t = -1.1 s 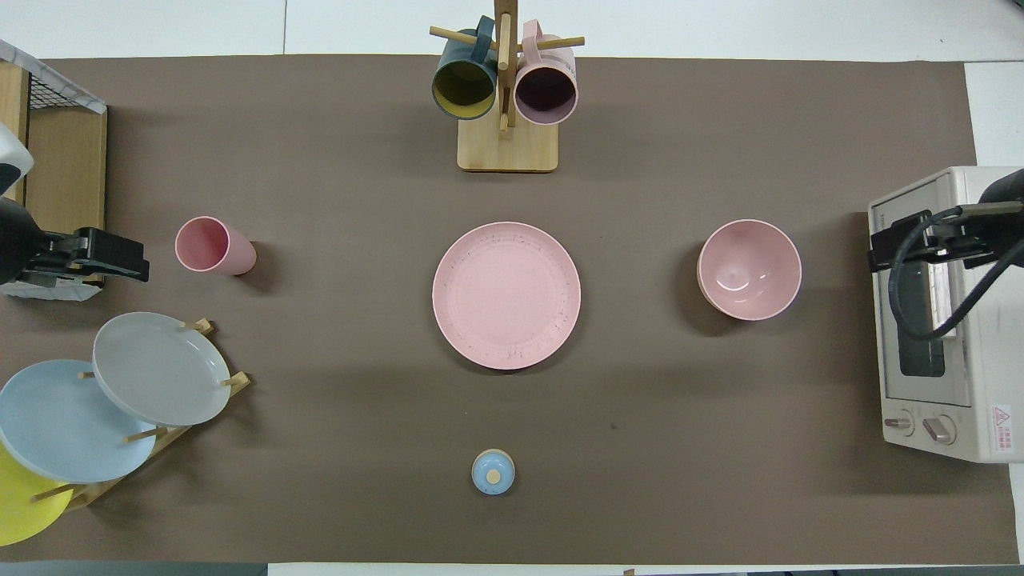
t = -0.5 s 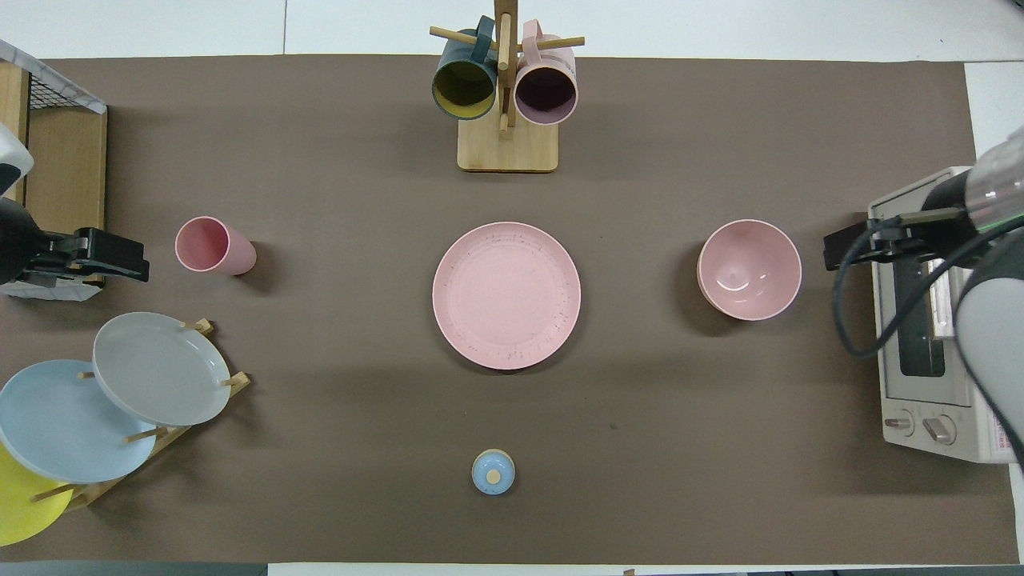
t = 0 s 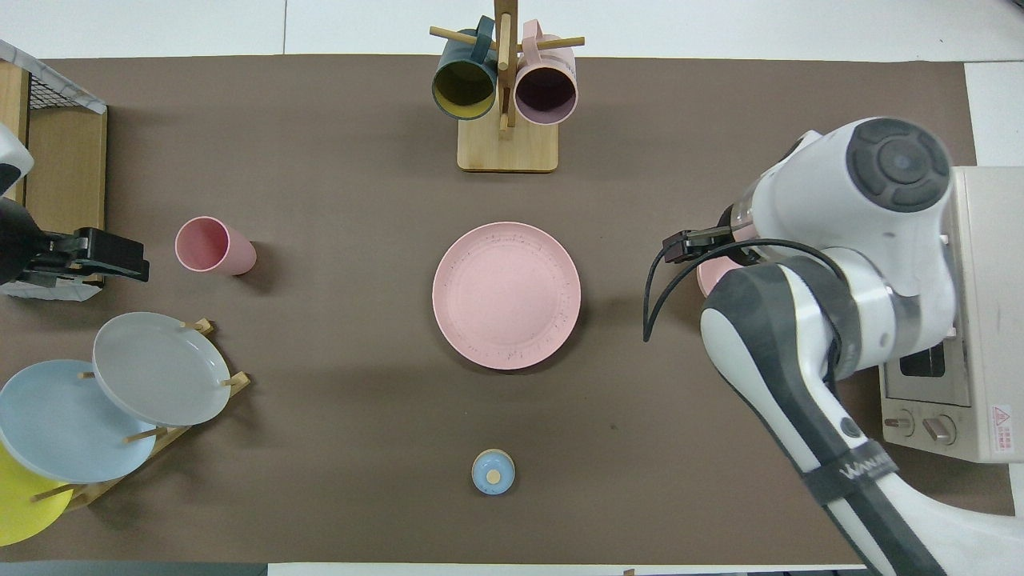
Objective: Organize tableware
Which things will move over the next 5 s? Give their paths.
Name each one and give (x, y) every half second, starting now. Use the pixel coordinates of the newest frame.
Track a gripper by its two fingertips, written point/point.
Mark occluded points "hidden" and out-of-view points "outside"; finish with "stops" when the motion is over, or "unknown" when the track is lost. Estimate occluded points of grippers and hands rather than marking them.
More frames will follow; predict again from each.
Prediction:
pink bowl: (749, 269) hidden hidden hidden (555, 283) (523, 290) (506, 294) stops
pink cup: (214, 246) (214, 246) (214, 246) (214, 246) (214, 246) (214, 246) (214, 246) (213, 246) (210, 246) (204, 226) (368, 245)
robot's left gripper: (138, 269)/(50, 275) (138, 269)/(50, 275) (139, 269)/(51, 275) (141, 269)/(53, 274) (167, 244)/(86, 249) (239, 225)/(176, 230) (247, 230)/(186, 236) (252, 236)/(199, 242) (233, 242)/(228, 243) (229, 217)/(226, 217) (400, 231)/(396, 232)
robot's right gripper: (746, 248)/(680, 255) (721, 278)/(664, 284) (701, 285)/(689, 287) (647, 283)/(644, 284) (498, 291)/(496, 291) (465, 304)/(462, 304) (461, 303)/(459, 304) (474, 300)/(455, 301) (589, 238)/(522, 237) (868, 207)/(778, 205) (941, 260)/(851, 262)

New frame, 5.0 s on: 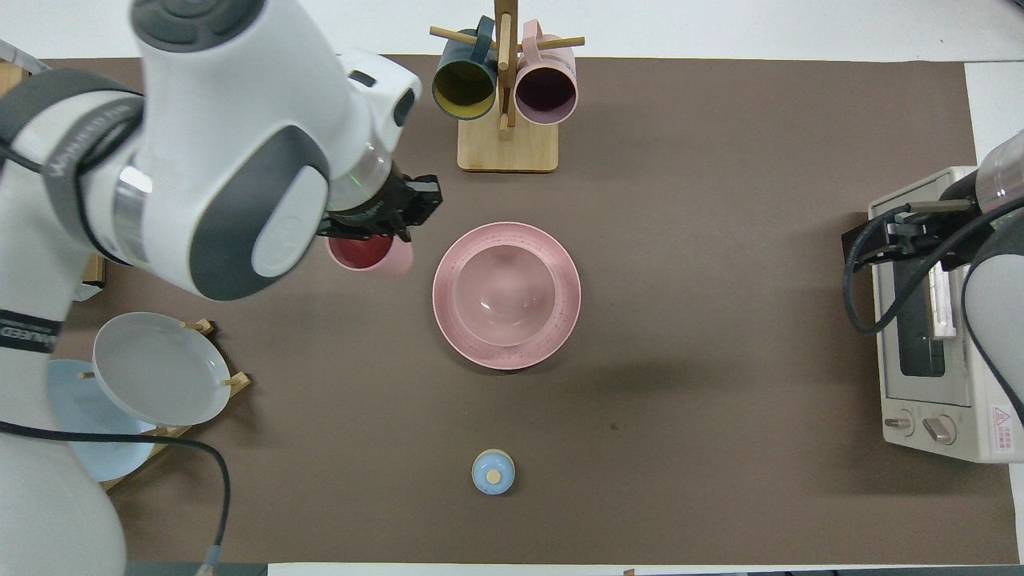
pink cup: (368, 245) (474, 271) (498, 282) hidden hidden (502, 290) stops
robot's left gripper: (400, 231)/(396, 232) (505, 261)/(502, 262) (522, 273)/(519, 274) (519, 273)/(516, 274) (521, 277)/(518, 278) (535, 264)/(493, 281) (369, 205)/(296, 232) (163, 238)/(80, 252) (147, 259)/(62, 271) (120, 292)/(28, 304) (125, 284)/(34, 296)
robot's right gripper: (941, 260)/(851, 262) (971, 260)/(884, 261) outside/(937, 275) (1013, 269)/(924, 271) (995, 268)/(907, 271) (1004, 269)/(916, 272) (1015, 269)/(925, 271) stops

